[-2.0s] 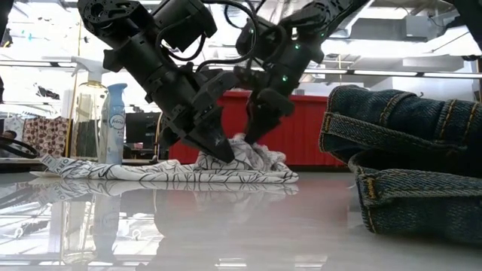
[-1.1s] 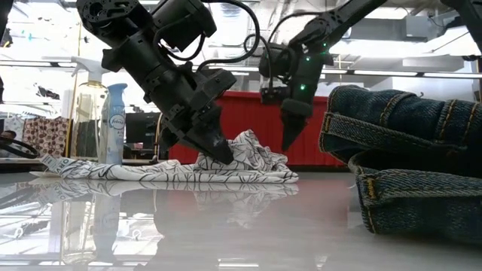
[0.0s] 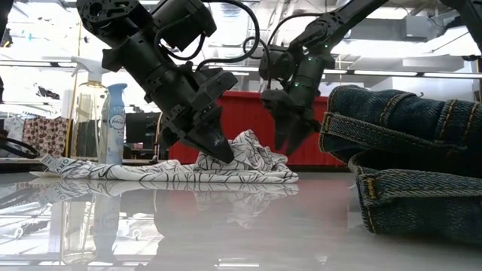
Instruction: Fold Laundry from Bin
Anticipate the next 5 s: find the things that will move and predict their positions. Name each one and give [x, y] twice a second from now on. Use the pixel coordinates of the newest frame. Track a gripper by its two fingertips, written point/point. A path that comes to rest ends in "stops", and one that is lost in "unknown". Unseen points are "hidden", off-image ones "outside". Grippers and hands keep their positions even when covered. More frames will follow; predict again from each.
robot's left gripper: [231, 156]/[231, 156] [231, 156]/[231, 156] [231, 156]/[231, 156] [231, 156]/[231, 156] [232, 97]/[232, 97] [217, 34]/[217, 34] [216, 37]/[217, 36] [215, 40]/[215, 40] [214, 42]/[214, 41] [213, 43]/[213, 43] [212, 45]/[212, 45]
robot's right gripper: [273, 148]/[284, 154] [271, 152]/[284, 157] [261, 152]/[272, 158] [249, 137]/[257, 142] [247, 97]/[248, 104] [263, 138]/[260, 141] [252, 152]/[252, 152] [220, 122]/[220, 122] [237, 122]/[238, 123] [248, 147]/[247, 146] [246, 159]/[246, 158]

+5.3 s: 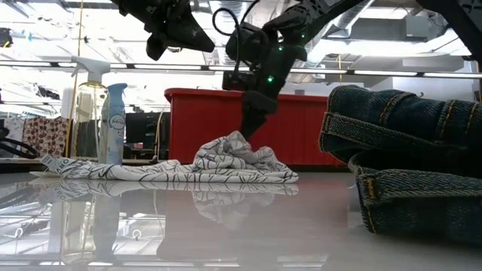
robot's left gripper: [212, 45]/[212, 45] [211, 46]/[212, 46] [203, 12]/[203, 11] [197, 11]/[197, 10] [195, 14]/[195, 14] [192, 13]/[192, 12] outside [173, 1]/[173, 0] [173, 2]/[173, 2] [171, 6]/[171, 6] [171, 7]/[171, 7]
robot's right gripper: [235, 142]/[235, 142] [224, 133]/[226, 133] [234, 114]/[230, 115] [235, 135]/[223, 128] [221, 139]/[219, 137] [192, 113]/[192, 112] [234, 133]/[230, 133] [233, 150]/[228, 143] [203, 111]/[205, 105] [245, 137]/[241, 136] [223, 152]/[223, 152]

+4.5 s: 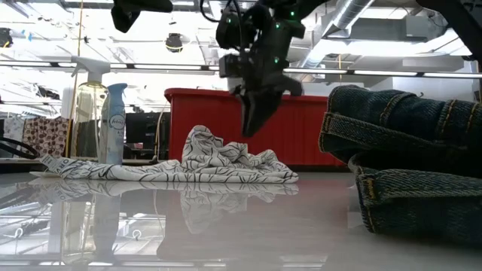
white shirt with black leaf pattern: [199, 164] [199, 164] [198, 165] [198, 165] [198, 165] [198, 165] [198, 165] [198, 165] [197, 165] [193, 161] [185, 167]
robot's left gripper: [171, 6]/[171, 6] [171, 7]/[171, 7] [171, 9]/[171, 8] [170, 11]/[170, 10] [170, 12]/[170, 12] [170, 12]/[170, 12] [170, 10]/[170, 9] [170, 10]/[170, 9] [168, 14]/[168, 13] [171, 2]/[171, 2] outside
robot's right gripper: [245, 137]/[241, 136] [223, 152]/[223, 152] [205, 119]/[205, 119] [225, 141]/[225, 141] [231, 150]/[231, 150] [220, 122]/[220, 122] [216, 136]/[223, 139] [207, 146]/[219, 149] [206, 147]/[208, 147] [174, 110]/[174, 110] [142, 102]/[147, 108]

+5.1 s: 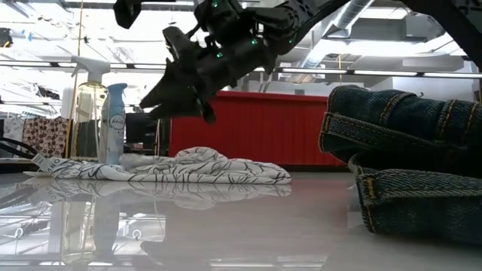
robot's left gripper: outside outside [183, 11]/[183, 10] [183, 13]/[183, 12] [183, 13]/[183, 12] outside outside outside outside outside outside
robot's right gripper: [141, 102]/[149, 113] [198, 122]/[203, 127] [216, 144]/[217, 144] [205, 153]/[205, 153] [164, 125]/[165, 126] [201, 138]/[201, 138] [249, 180]/[247, 179] [276, 165]/[271, 164] [252, 137]/[247, 139] [223, 113]/[218, 116] [215, 112]/[211, 115]

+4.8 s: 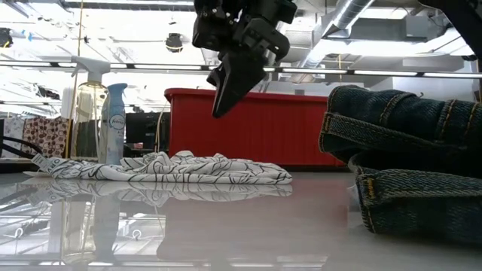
white shirt with black leaf pattern: [180, 170] [180, 170] [180, 170] [180, 170] [180, 170] [180, 170] [180, 170] [186, 168] [198, 172] stops
robot's left gripper: outside outside outside outside outside outside outside outside outside [209, 87]/[211, 85] [209, 129]/[216, 125]
robot's right gripper: [216, 112]/[212, 115] [227, 106]/[222, 112] [281, 47]/[275, 56] [277, 97]/[273, 103] [239, 141]/[236, 143] [238, 171]/[237, 171] [242, 177]/[241, 177] [246, 147]/[246, 147] [280, 169]/[275, 169] [321, 126]/[311, 131] [332, 119]/[322, 124]

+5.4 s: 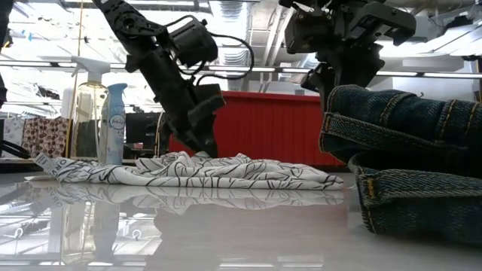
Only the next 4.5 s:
robot's left gripper: [209, 154]/[216, 152] [210, 159]/[210, 159] [200, 135]/[200, 135] [197, 136]/[197, 136] [173, 144]/[176, 144] [176, 160]/[179, 161] [144, 180]/[144, 180] [175, 123]/[175, 123] [182, 79]/[182, 79] [177, 124]/[169, 120]
robot's right gripper: [331, 118]/[322, 124] [305, 120]/[301, 122] [277, 130]/[277, 130] [275, 158]/[275, 158] [284, 178]/[284, 178] [289, 180]/[289, 180] [290, 180]/[290, 180] [289, 180]/[289, 180] [285, 178]/[285, 178] [285, 178]/[285, 178]

